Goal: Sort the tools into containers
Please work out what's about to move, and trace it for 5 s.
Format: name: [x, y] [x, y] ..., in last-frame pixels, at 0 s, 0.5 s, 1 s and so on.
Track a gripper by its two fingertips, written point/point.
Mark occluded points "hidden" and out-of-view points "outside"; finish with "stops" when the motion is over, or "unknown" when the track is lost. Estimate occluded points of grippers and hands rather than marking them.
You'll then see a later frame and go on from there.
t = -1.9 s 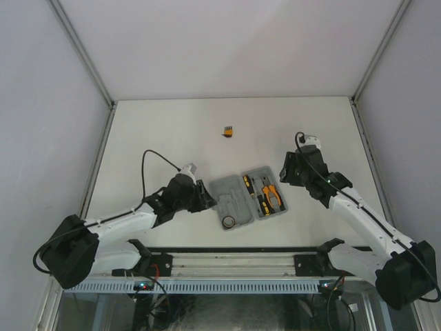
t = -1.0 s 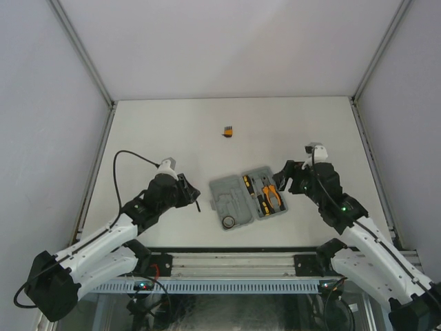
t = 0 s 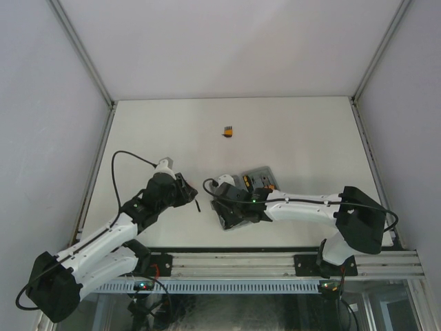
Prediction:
robot's left gripper: [189, 193]/[196, 191] [190, 193]/[196, 191] [190, 193]/[197, 191] [190, 194]/[197, 192] [191, 194]/[198, 192] [192, 193]/[198, 191] [192, 193]/[198, 191] [202, 200]/[206, 199] [213, 218]/[216, 219] [219, 215]/[222, 215] [220, 217]/[223, 217]
robot's right gripper: [222, 223]/[232, 217] [225, 225]/[235, 219] [225, 225]/[235, 219] [223, 223]/[232, 217] [224, 224]/[233, 218] [223, 224]/[231, 218] [222, 222]/[231, 216] [228, 216]/[234, 212] [236, 218]/[241, 217] [234, 216]/[236, 215] [233, 216]/[235, 216]

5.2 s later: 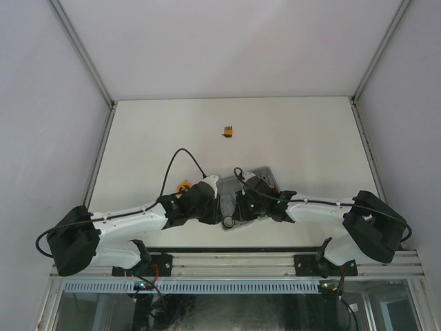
robot's left gripper: [220, 217]/[223, 218] [223, 217]/[225, 218] [223, 220]/[226, 220] [224, 220]/[225, 221] [224, 220]/[224, 220] [225, 220]/[225, 220] [225, 221]/[225, 221] [224, 222]/[224, 222] [223, 217]/[226, 218] [207, 188]/[212, 188] [183, 187]/[192, 185]
robot's right gripper: [233, 217]/[235, 216] [234, 218]/[235, 218] [234, 218]/[234, 218] [234, 219]/[234, 219] [234, 219]/[234, 219] [233, 219]/[233, 219] [233, 220]/[233, 220] [233, 220]/[233, 220] [234, 220]/[234, 220] [233, 218]/[237, 217] [249, 203]/[256, 201]

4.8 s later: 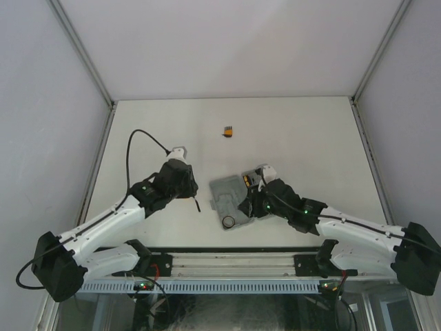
orange tape measure: hidden [185, 190] [185, 190] [185, 190] [187, 191] [193, 195] [196, 199] [194, 199] [194, 201] [201, 195] [211, 187]
robot's left gripper: [190, 186]/[196, 186] [178, 190]/[192, 188] [175, 194]/[193, 190] [176, 193]/[192, 188] [180, 192]/[195, 190] [189, 196]/[203, 201] [184, 197]/[205, 198] [186, 200]/[202, 197] [188, 200]/[201, 200] [188, 192]/[201, 194] [200, 185]/[213, 190]
robot's right gripper: [239, 206]/[246, 204] [254, 205]/[263, 203] [260, 210]/[269, 209] stops

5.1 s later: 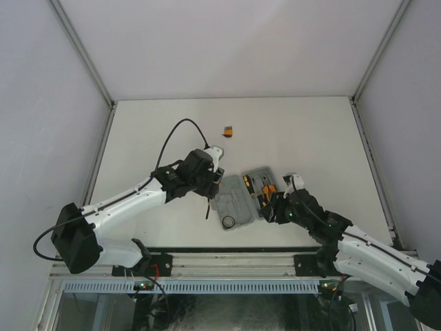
orange tape measure: [214, 185] [237, 184] [243, 192] [237, 192] hidden hidden hidden hidden hidden hidden hidden
robot's left gripper: [205, 184]/[217, 190] [232, 179]/[244, 184] [236, 190]/[248, 194] [230, 191]/[243, 195] [223, 189]/[234, 195] [218, 187]/[228, 197] [219, 185]/[227, 195] [218, 183]/[226, 194] [218, 181]/[225, 192] stops
robot's right gripper: [261, 210]/[270, 209] [267, 205]/[275, 205] [268, 208]/[277, 209] [267, 209]/[276, 210] [267, 211]/[275, 211] [265, 212]/[274, 213] [266, 215]/[274, 215] stops

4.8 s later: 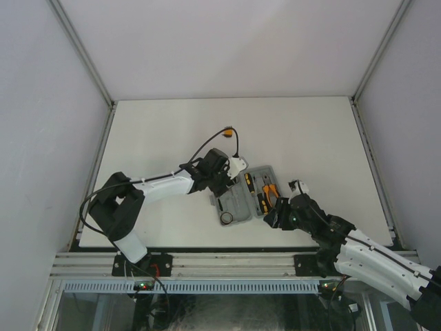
robot's left gripper: [218, 178]/[225, 189] [218, 178]/[226, 189] [218, 176]/[228, 190] [216, 166]/[230, 175] [200, 186]/[208, 186] [203, 191]/[207, 190] [207, 197]/[212, 196] [209, 198]/[214, 198] [211, 200]/[217, 199] stops
robot's right gripper: [265, 218]/[274, 218] [265, 218]/[274, 219] [265, 218]/[274, 219] [259, 209]/[268, 209] [240, 188]/[245, 187] [228, 180]/[232, 180] [229, 180]/[232, 179] [229, 181]/[232, 180] [228, 183]/[231, 182] [227, 182]/[229, 182] [227, 180]/[232, 178]

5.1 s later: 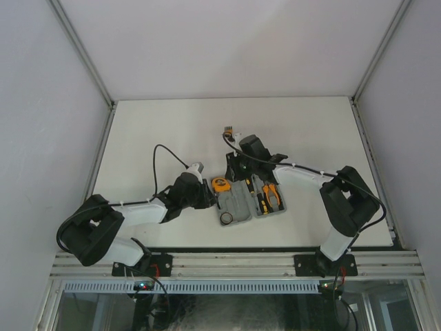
robot's right gripper: [226, 177]/[231, 175] [215, 178]/[219, 176] [215, 186]/[219, 184] [217, 186]/[220, 184] [216, 185]/[219, 183] [217, 185]/[220, 184] [220, 176]/[225, 174] [225, 184]/[228, 178] [223, 188]/[224, 183] [224, 189]/[226, 185] [228, 190]/[229, 186]

